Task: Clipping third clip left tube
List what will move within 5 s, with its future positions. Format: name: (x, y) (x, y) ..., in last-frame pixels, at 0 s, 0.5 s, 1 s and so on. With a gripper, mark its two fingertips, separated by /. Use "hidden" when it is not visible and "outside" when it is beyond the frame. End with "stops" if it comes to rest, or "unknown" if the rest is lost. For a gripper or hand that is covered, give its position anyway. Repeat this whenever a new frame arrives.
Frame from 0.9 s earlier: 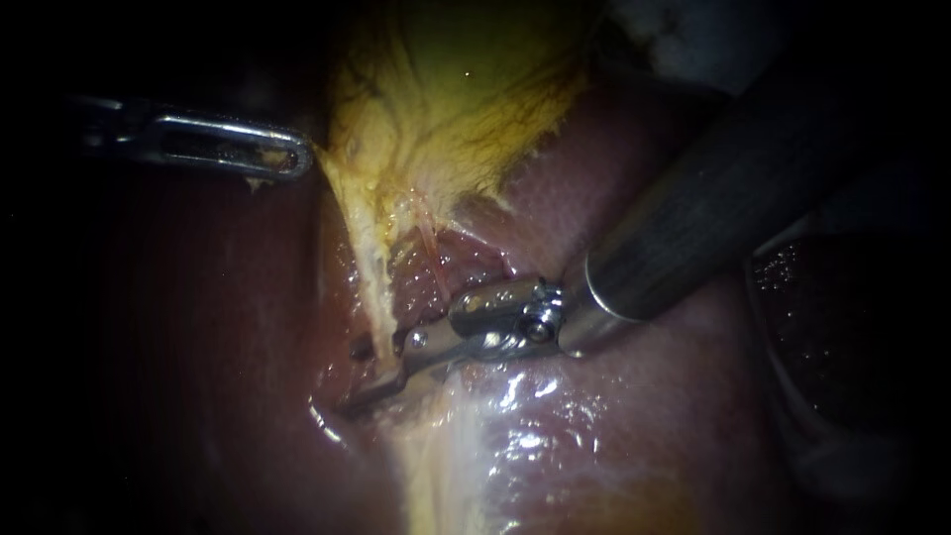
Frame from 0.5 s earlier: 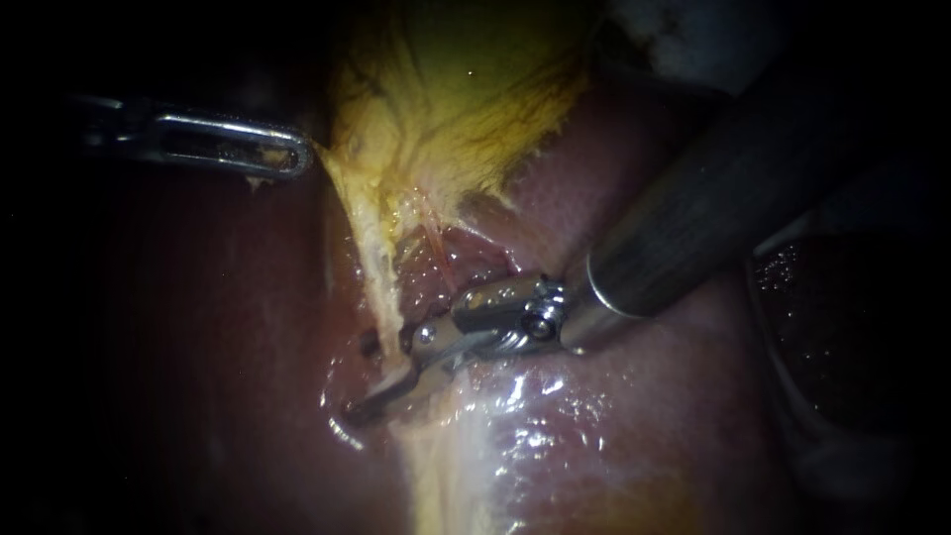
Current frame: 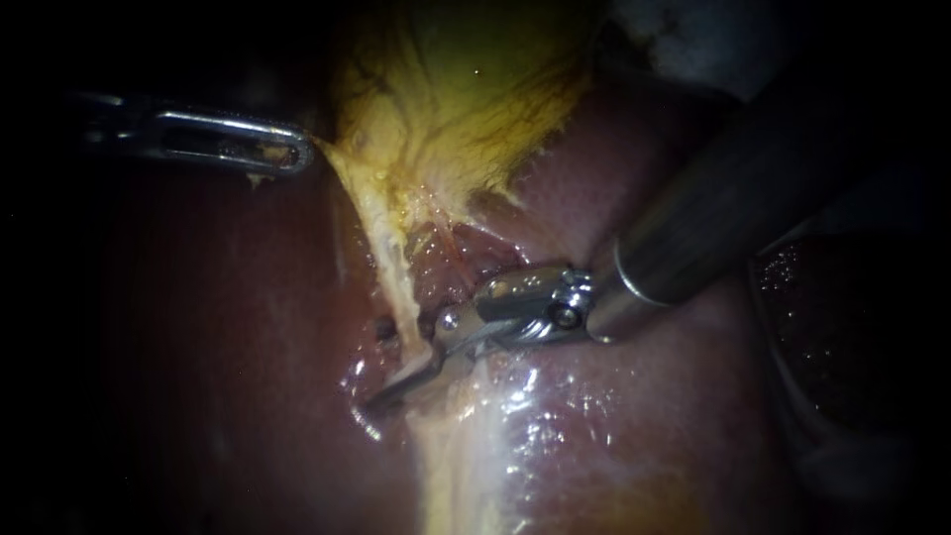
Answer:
white surgical clip: (406, 364) (413, 358) (417, 345) (418, 340) (426, 335) (424, 335) (417, 339) (403, 336) (387, 322) (380, 305) (374, 288)
right gripper: (364, 412)/(376, 330) (373, 418)/(373, 325) (388, 398)/(375, 322) (394, 389)/(374, 322) (416, 380)/(378, 317) (417, 376)/(377, 317) (403, 382)/(372, 324) (381, 380)/(360, 324) (356, 361)/(345, 310) (344, 337)/(343, 294) (332, 314)/(341, 278)

